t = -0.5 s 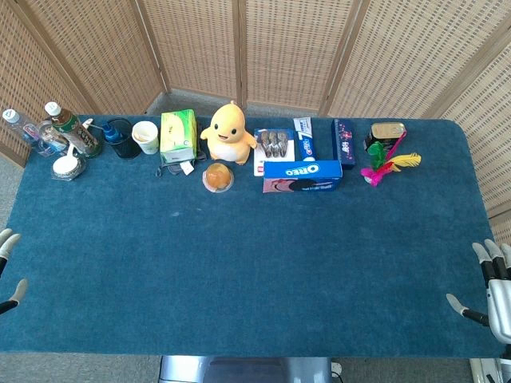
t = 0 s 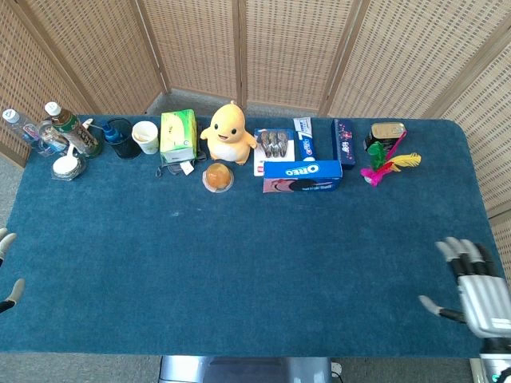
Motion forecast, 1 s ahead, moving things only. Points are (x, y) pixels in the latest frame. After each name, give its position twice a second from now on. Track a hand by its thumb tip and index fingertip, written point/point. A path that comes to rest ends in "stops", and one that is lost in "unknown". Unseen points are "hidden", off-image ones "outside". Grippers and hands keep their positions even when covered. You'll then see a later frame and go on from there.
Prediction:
right robot hand: (421, 297)/(438, 243) (322, 292)/(300, 257) (300, 285)/(274, 267)

